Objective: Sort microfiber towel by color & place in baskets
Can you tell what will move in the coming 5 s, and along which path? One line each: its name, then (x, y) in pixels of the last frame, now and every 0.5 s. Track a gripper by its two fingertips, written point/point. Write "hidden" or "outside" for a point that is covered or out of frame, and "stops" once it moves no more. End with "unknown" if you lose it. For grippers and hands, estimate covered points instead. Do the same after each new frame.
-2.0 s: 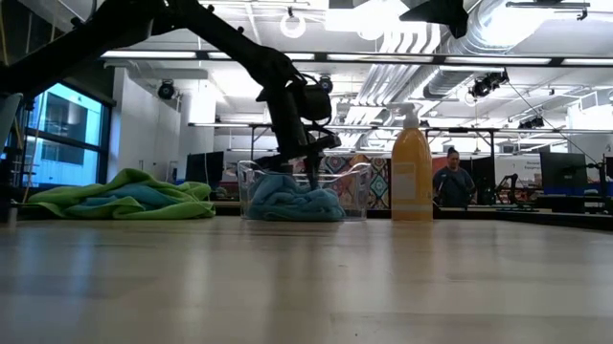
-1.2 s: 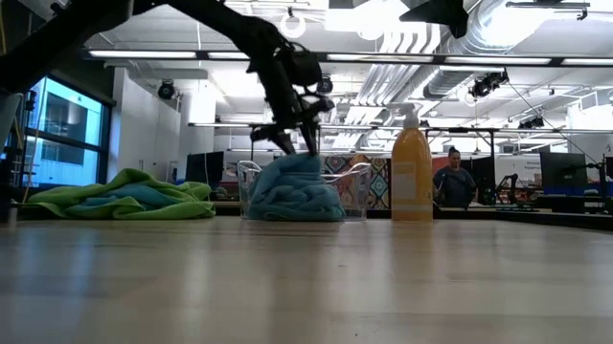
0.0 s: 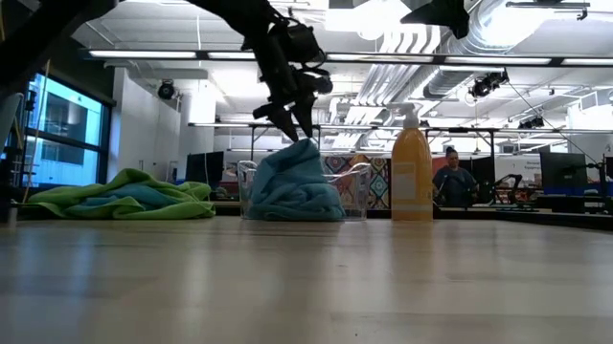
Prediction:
blue microfiber towel: (290, 169) (290, 185) (290, 184) (290, 181) stops
robot's left gripper: (296, 142)/(307, 138) (288, 187)/(298, 186) (290, 184)/(301, 182) (288, 83)/(297, 76) (276, 32)/(281, 13) (255, 4)/outside (254, 6)/outside outside (253, 1)/outside (254, 3)/outside outside
robot's right gripper: outside/(398, 22) outside/(399, 23) outside/(399, 23) outside/(393, 12) outside/(398, 17) outside/(582, 50) outside outside outside outside (588, 34)/(587, 34)

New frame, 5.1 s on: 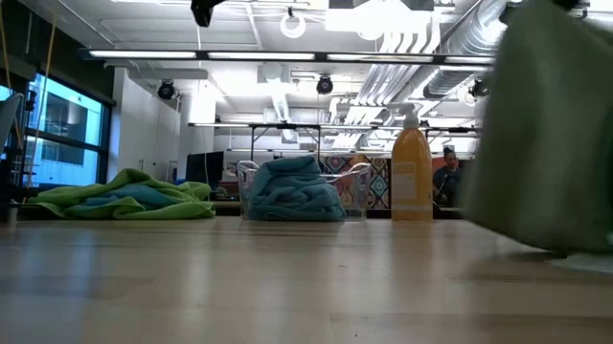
pale green microfiber towel: (554, 136) (314, 53) (297, 36) (290, 24) (294, 19) (289, 20) (254, 21) (110, 11) (24, 5) hidden hidden
robot's right gripper: (524, 38)/(524, 38) outside outside outside outside outside outside outside outside outside outside

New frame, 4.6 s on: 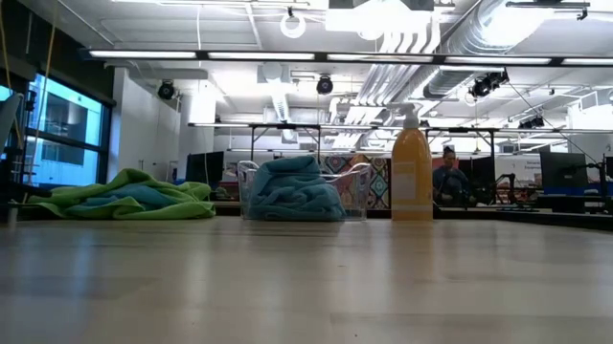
robot's right gripper: outside outside outside outside outside outside outside/(359, 17) outside/(356, 14) outside/(354, 7) outside outside

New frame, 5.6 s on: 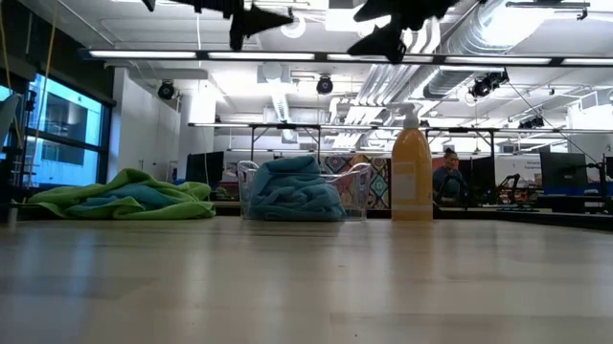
bright green microfiber towel: (126, 187) (126, 187) (126, 187) (126, 187) (138, 163) (161, 118) (184, 73) (212, 46) (211, 29) (148, 19) (85, 9)
robot's left gripper: (293, 19)/outside (185, 137)/(201, 133) (149, 163)/(162, 166) (135, 168)/(145, 173) (132, 172)/(136, 175) (146, 140)/(146, 140) (181, 25)/(181, 25) outside outside outside outside
robot's right gripper: (353, 20)/(349, 51) (340, 20)/(337, 53) (328, 19)/(332, 49) (329, 21)/(333, 51) (332, 30)/(336, 60) (332, 30)/(336, 59) (325, 2)/(327, 33) outside outside/(325, 11) outside/(323, 6) outside

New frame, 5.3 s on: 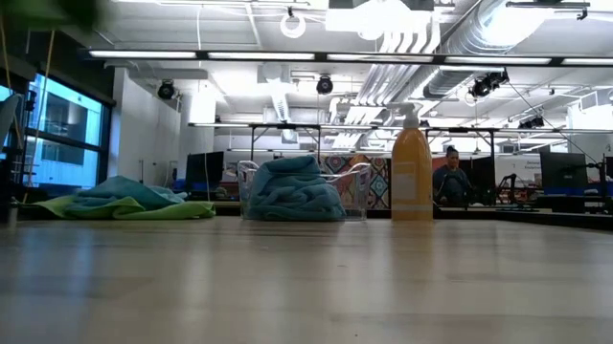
robot's left gripper: outside outside outside outside outside outside outside outside outside outside (88, 152)/(43, 126)

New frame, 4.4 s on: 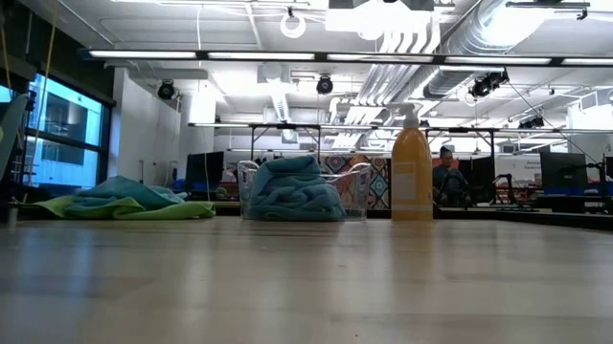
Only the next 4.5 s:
robot's left gripper: outside (92, 119)/(45, 79) (29, 234)/outside (3, 181)/outside outside outside outside outside outside outside

